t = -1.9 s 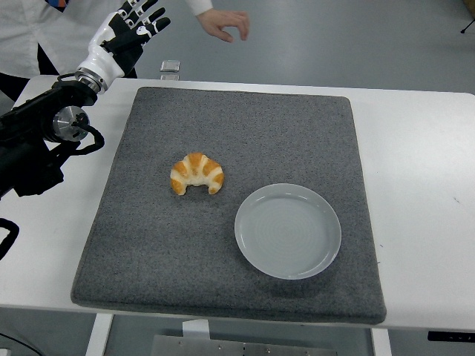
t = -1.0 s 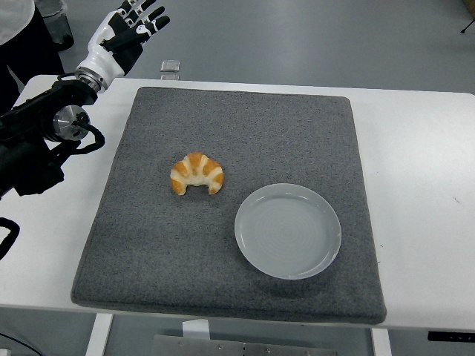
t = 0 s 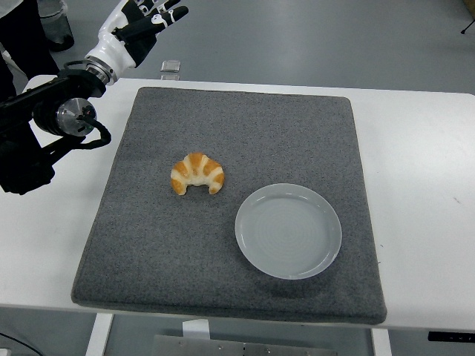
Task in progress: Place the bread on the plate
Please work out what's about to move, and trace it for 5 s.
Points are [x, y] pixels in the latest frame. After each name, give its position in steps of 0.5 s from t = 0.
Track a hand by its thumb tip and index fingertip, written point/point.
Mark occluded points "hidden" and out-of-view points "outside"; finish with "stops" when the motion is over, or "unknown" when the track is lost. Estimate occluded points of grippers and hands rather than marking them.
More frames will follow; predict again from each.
croissant bread: [197, 172] [197, 172] [197, 172] [197, 172] [197, 172] [197, 172] [197, 172] [197, 172] [196, 174] [197, 170] [177, 85]
black and white robot hand: [186, 10]/[158, 0] [193, 40]/[183, 0] [191, 81]/[203, 20] [162, 137]/[195, 82] [162, 177]/[197, 126] [176, 191]/[207, 139] [189, 194]/[219, 145] [196, 194]/[225, 147] [201, 187]/[222, 161] [205, 180]/[221, 162] [185, 96]/[202, 76]

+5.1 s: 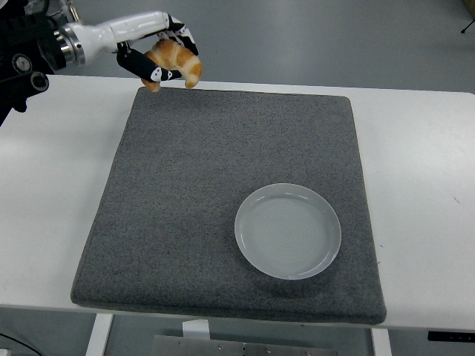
croissant bread: [172, 63] [246, 31] [362, 133] [333, 189] [309, 216] [295, 220] [293, 216] stops
black and white robot hand: [180, 74]/[197, 53] [254, 46]/[278, 25] [368, 147]/[400, 135] [337, 201]/[366, 193] [314, 226]/[339, 219] [299, 230]/[323, 222] [293, 231]/[327, 214] [293, 221]/[341, 184] [316, 151]/[355, 94] [335, 45]/[329, 0] outside

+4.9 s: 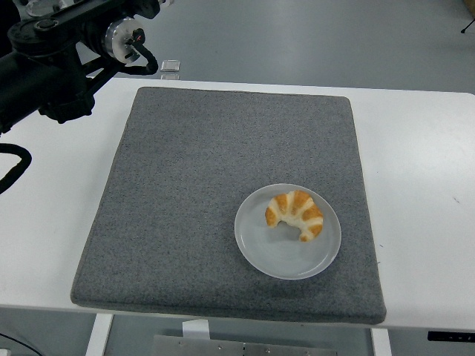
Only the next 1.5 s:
black and white robot hand: outside outside [189, 0]/[168, 0] [172, 12]/[151, 1]

